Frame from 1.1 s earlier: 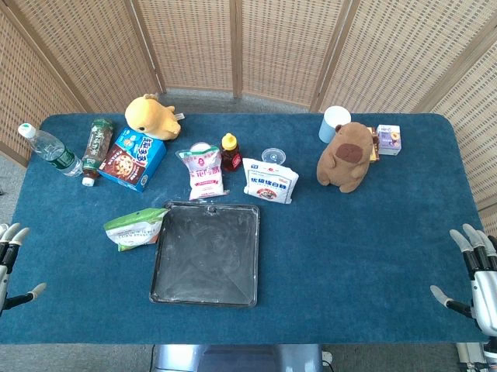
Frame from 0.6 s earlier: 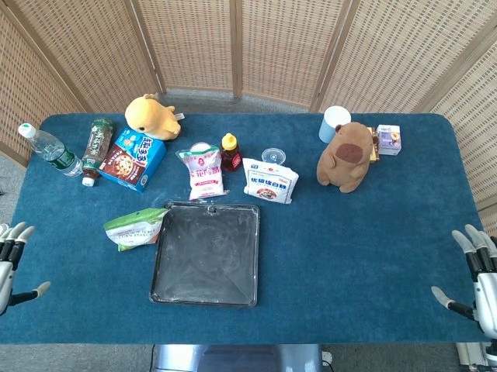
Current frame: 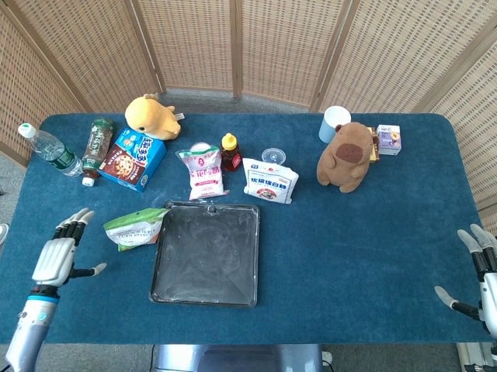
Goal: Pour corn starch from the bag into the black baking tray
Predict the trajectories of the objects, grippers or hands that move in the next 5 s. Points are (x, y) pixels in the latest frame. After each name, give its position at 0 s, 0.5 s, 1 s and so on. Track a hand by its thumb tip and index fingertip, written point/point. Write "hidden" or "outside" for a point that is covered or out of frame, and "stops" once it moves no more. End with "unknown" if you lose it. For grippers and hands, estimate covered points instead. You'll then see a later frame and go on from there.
green and white corn starch bag: (136, 229) (136, 229) (141, 230) (141, 229) (145, 229) (154, 231) (159, 232) (155, 236) (154, 240) (150, 236) (139, 228)
left robot hand: (105, 265)/(93, 212) (127, 256)/(117, 204) (139, 250)/(131, 212) (132, 244)/(127, 219) (125, 239)/(126, 218) (125, 234)/(136, 213) (134, 226)/(151, 215) (139, 225)/(158, 219) (140, 228)/(160, 221) (127, 231)/(137, 211) (119, 237)/(120, 214)

